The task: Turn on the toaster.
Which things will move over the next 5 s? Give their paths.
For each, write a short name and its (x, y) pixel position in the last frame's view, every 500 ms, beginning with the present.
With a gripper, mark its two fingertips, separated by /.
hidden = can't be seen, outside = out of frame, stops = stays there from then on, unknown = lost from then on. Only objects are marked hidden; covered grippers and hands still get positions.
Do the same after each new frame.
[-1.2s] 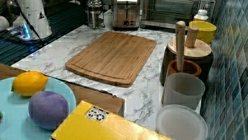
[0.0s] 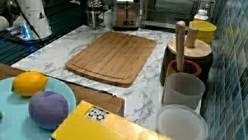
black toaster lever: (127, 8) (127, 8) (127, 8) (127, 8) (127, 8) (127, 8) (127, 8) (127, 10) (127, 13) (127, 15) (127, 16)
robot gripper: outside outside outside outside outside (126, 3)/(129, 3) (126, 6)/(128, 6) (126, 8)/(128, 8) (126, 11)/(128, 11) (126, 13)/(128, 13) (126, 14)/(128, 14)

